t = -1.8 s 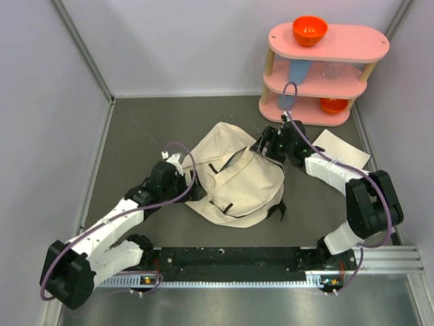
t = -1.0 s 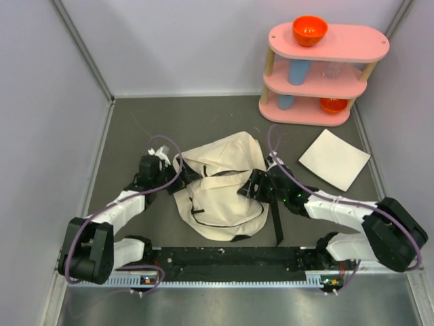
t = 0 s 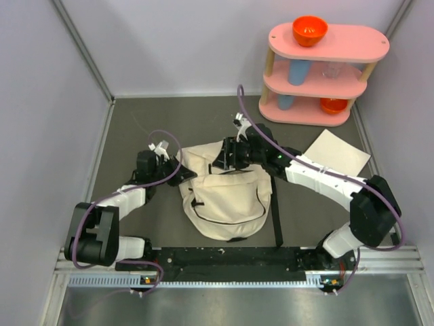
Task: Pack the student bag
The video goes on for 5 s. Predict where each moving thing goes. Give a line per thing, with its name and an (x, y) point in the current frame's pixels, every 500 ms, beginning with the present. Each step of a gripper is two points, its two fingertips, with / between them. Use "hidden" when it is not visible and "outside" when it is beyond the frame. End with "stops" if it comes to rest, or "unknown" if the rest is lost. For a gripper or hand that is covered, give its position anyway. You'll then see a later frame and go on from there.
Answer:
robot's right gripper: (213, 165)/(224, 163) (208, 171)/(216, 169) (208, 172)/(212, 171) (213, 168)/(213, 168) (223, 164)/(223, 164) (242, 160)/(242, 160) (221, 162)/(228, 162) (213, 170)/(220, 171) (212, 167)/(212, 167) (223, 165)/(223, 165) (247, 165)/(247, 165)

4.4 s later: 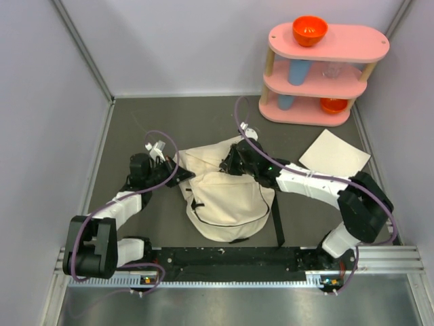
cream backpack: (227, 188) (227, 188) (227, 188) (225, 188) (221, 187) (220, 187) (220, 187) (218, 182) (217, 179) stops
robot's left gripper: (194, 174)/(194, 174) (193, 175)/(193, 175) (192, 176)/(192, 176) (191, 177)/(191, 177) (183, 166)/(191, 160) (170, 178)/(184, 173) (175, 189)/(188, 182) (183, 188)/(193, 180) (182, 176)/(193, 170) (179, 171)/(195, 166) (162, 188)/(180, 179)
robot's right gripper: (222, 165)/(222, 165) (246, 165)/(246, 165) (258, 167)/(258, 167) (256, 172)/(256, 172) (268, 169)/(283, 177) (264, 178)/(277, 185) (254, 181)/(266, 188) (235, 161)/(241, 165) (247, 161)/(259, 162) (258, 169)/(273, 173) (247, 179)/(259, 185)

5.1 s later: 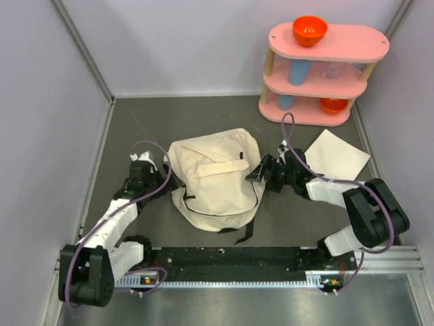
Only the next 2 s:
cream backpack: (216, 179) (228, 175) (235, 175) stops
robot's left gripper: (164, 191)/(181, 182) (201, 176)/(210, 173) (197, 175)/(213, 172) (165, 169)/(186, 164) (152, 170)/(174, 163)
robot's right gripper: (246, 178)/(258, 185) (251, 179)/(251, 179) (262, 172)/(279, 177) (287, 152)/(310, 157) (289, 157)/(314, 158)

